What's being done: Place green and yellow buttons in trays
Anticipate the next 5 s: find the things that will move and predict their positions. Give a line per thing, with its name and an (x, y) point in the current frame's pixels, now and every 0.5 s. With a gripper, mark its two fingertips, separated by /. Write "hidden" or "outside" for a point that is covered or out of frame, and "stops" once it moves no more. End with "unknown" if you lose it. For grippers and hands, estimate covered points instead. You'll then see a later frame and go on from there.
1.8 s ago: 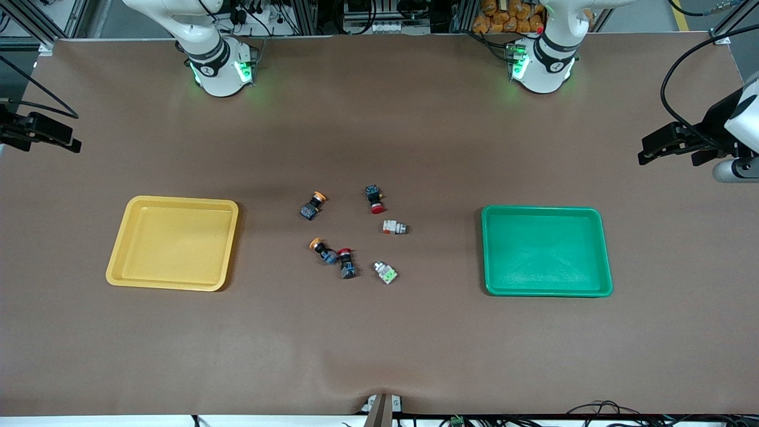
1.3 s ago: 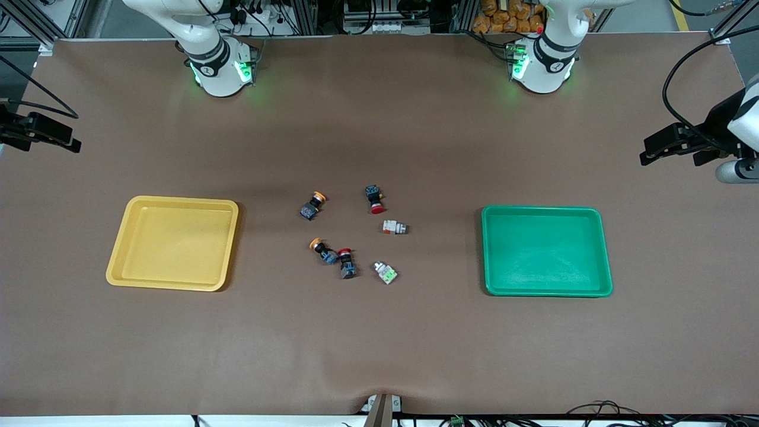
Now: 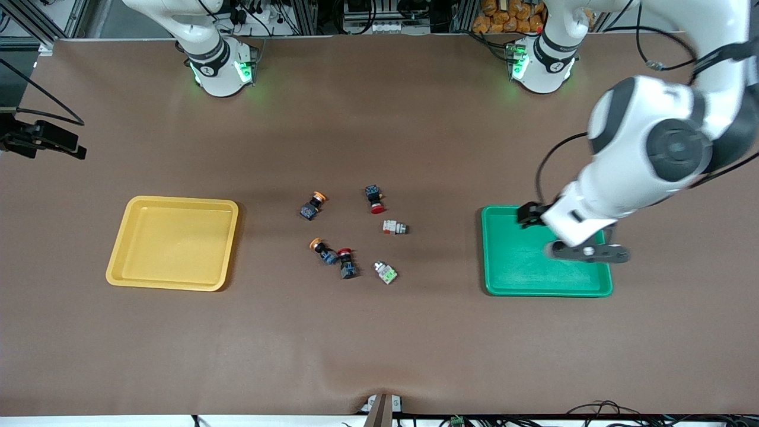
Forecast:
robot's left gripper: (523, 227)/(566, 230) (452, 244)/(490, 248) (403, 245)/(437, 250) (389, 244)/(422, 251) (387, 235)/(419, 239) (378, 222)/(408, 226) (379, 222)/(409, 226) (383, 224)/(403, 227) (396, 228)/(417, 231) (450, 237)/(472, 237) (480, 239)/(503, 237)
robot's right gripper: (38, 154)/(83, 155) (54, 160)/(99, 159) (80, 174)/(121, 173) (111, 180)/(149, 178) (141, 168)/(175, 166) (172, 174)/(199, 173) (206, 218)/(233, 216) (265, 248)/(292, 235) (290, 258)/(317, 241) (301, 261)/(326, 241) (307, 262)/(331, 242)

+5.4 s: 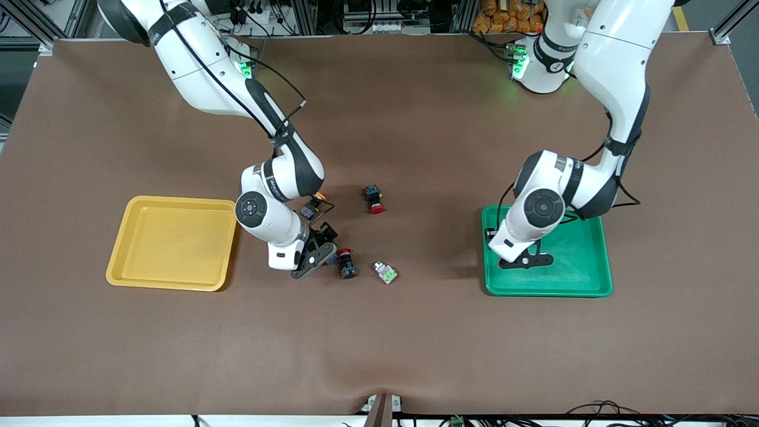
yellow-capped black button: (323, 250) (323, 250) (296, 251) (231, 260) (156, 247) (125, 240) (130, 238) (134, 236) (135, 236) (135, 236) hidden
robot's left gripper: (495, 239)/(518, 237) (497, 241)/(519, 238) (492, 242)/(524, 239) (498, 252)/(531, 249) (482, 255)/(516, 254) (458, 261)/(491, 258) (430, 264)/(463, 258) (400, 277)/(430, 270) (384, 279)/(413, 274) (381, 282)/(408, 276) (377, 279)/(399, 275)
robot's right gripper: (313, 261)/(333, 244) (319, 256)/(327, 249) (301, 253)/(310, 247) (229, 258)/(239, 253) (149, 247)/(158, 245) (125, 236)/(134, 235) (126, 235)/(135, 236) (112, 237)/(138, 239) (107, 240)/(135, 242) (109, 241)/(137, 244) (152, 226)/(179, 233)

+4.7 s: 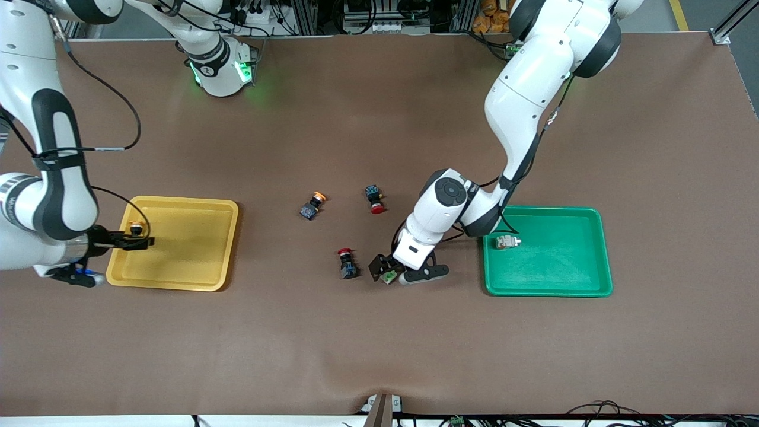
green and white button: (384, 272) (387, 272) (396, 277) (438, 275) (517, 261) (543, 260) stops
yellow-capped black button: (313, 205) (313, 205) (313, 205) (313, 205) (313, 205) (313, 205) (310, 205) (293, 210) (228, 223) (188, 235) (189, 244)
robot's left gripper: (376, 280)/(403, 274) (380, 279)/(398, 277) (387, 288)/(404, 285) (421, 281)/(440, 279) (507, 268)/(526, 269) (537, 262)/(559, 265) (540, 266)/(573, 270) (567, 252)/(605, 257) (605, 200)/(652, 206) (648, 134)/(703, 135) (671, 118)/(727, 116)
robot's right gripper: (124, 235)/(152, 241) (176, 225)/(204, 232) (242, 215)/(269, 228) (273, 211)/(297, 228) (288, 204)/(312, 220) (300, 199)/(324, 213) (305, 204)/(316, 210) (287, 209)/(298, 216) (206, 224)/(217, 229) (174, 238)/(190, 241) (150, 248)/(182, 249)

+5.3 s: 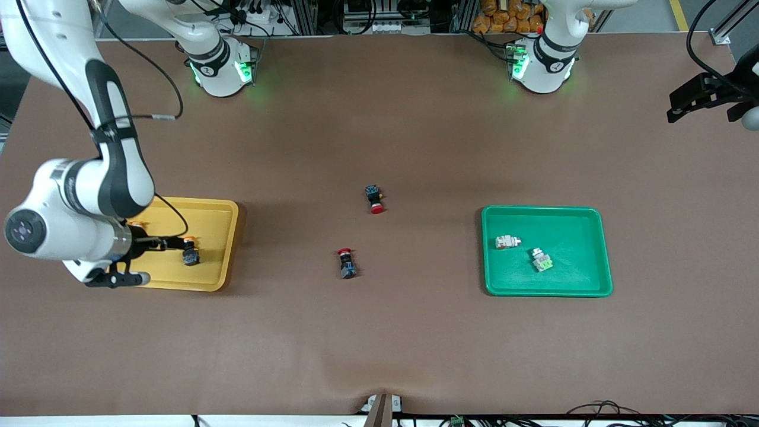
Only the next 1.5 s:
robot's right gripper: (148, 247)/(181, 245) (88, 217)/(125, 213) (45, 172)/(87, 168) (36, 152)/(79, 151)

